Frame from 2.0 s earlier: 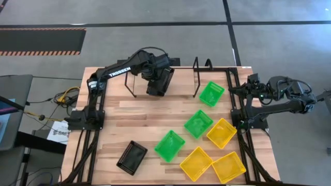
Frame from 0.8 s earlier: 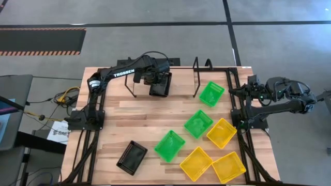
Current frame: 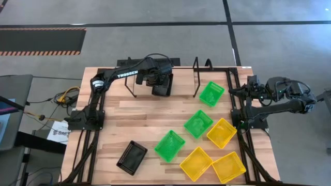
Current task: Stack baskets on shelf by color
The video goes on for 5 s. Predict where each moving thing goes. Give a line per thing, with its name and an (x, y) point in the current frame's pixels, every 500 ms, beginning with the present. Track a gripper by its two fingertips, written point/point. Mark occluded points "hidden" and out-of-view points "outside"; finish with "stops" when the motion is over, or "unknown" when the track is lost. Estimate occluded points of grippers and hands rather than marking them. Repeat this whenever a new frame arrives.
robot's left gripper: (154, 86)/(154, 86) (154, 86)/(155, 86) (153, 84)/(157, 85) (154, 79)/(158, 80) (151, 75)/(156, 77) (152, 69)/(157, 72) (155, 89)/(159, 91) (157, 106)/(157, 106) (167, 118)/(167, 118) (157, 135)/(157, 135) (148, 141)/(148, 141)
robot's right gripper: (228, 92)/(228, 92) (228, 92)/(228, 92) (228, 93)/(228, 93) (228, 93)/(228, 93) (228, 93)/(228, 93) (228, 93)/(228, 93) (227, 90)/(227, 90) (210, 91)/(210, 91) (210, 97)/(210, 97) (227, 95)/(227, 95) (227, 98)/(227, 98)

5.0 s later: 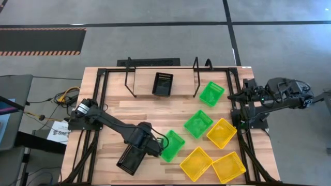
robot's left gripper: (148, 141)/(148, 141) (143, 142)/(143, 142) (143, 137)/(143, 138) (142, 135)/(143, 138) (144, 130)/(144, 134) (146, 126)/(145, 130) (141, 137)/(141, 140) (143, 139)/(143, 143) (144, 139)/(143, 143) (144, 137)/(145, 141) (148, 141)/(149, 144)

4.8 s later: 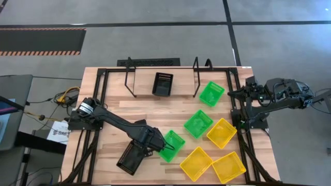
robot's left gripper: (145, 138)/(146, 141) (149, 140)/(150, 144) (146, 142)/(149, 144) (141, 143)/(142, 146) (138, 133)/(138, 136) (140, 133)/(141, 136) (139, 133)/(139, 136) (136, 135)/(135, 138) (135, 140)/(135, 143) (139, 140)/(138, 143) (139, 140)/(138, 143)

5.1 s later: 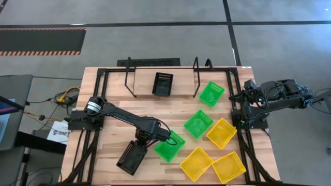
black plastic basket: (132, 158) (132, 158) (132, 158) (132, 158) (132, 158) (134, 159) (140, 152) (144, 127) (157, 119) (165, 106) (164, 79)
robot's left gripper: (138, 140)/(138, 143) (139, 138)/(140, 140) (134, 149)/(135, 150) (129, 153)/(131, 154) (121, 151)/(127, 152) (126, 156)/(132, 158) (132, 154)/(132, 154) (137, 123)/(137, 123) (151, 115)/(151, 115) (160, 103)/(160, 103) (160, 74)/(160, 74)
robot's right gripper: (228, 99)/(228, 99) (228, 99)/(228, 99) (229, 100)/(229, 100) (229, 100)/(229, 100) (229, 100)/(229, 100) (228, 100)/(228, 99) (228, 100)/(228, 99) (228, 99)/(228, 99) (228, 98)/(228, 97) (234, 94)/(234, 94) (240, 90)/(240, 90)

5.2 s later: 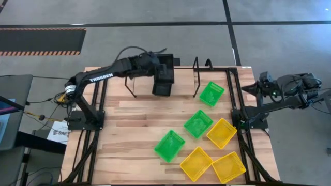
black plastic basket: (164, 69) (165, 79) (164, 82) stops
robot's left gripper: (158, 70)/(158, 70) (159, 81)/(159, 81) (158, 81)/(158, 81) (157, 82)/(157, 82) (158, 80)/(160, 80) (159, 66)/(162, 66) (164, 67)/(167, 67) (170, 75)/(172, 76) (170, 76)/(170, 76) (165, 78)/(165, 78) (166, 76)/(166, 76)

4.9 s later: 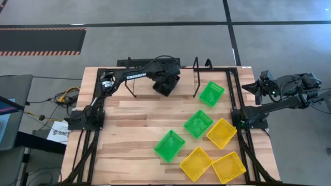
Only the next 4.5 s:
black plastic basket: (166, 84) (166, 84) (166, 84) (166, 84) (166, 84) (165, 83) (162, 80) (158, 76) stops
black plastic basket: (166, 84) (166, 84) (166, 84) (166, 84) (166, 84) (165, 84) (162, 81) (158, 77) stops
black plastic basket: (166, 83) (166, 83) (166, 83) (166, 83) (166, 83) (165, 83) (162, 80) (158, 76) stops
robot's left gripper: (163, 81)/(163, 81) (181, 73)/(181, 73) (178, 77)/(178, 77) (179, 86)/(179, 86) (184, 98)/(184, 98) (176, 91)/(176, 91) (173, 82)/(173, 82) (170, 75)/(170, 75) (176, 74)/(176, 74) (165, 70)/(165, 70)

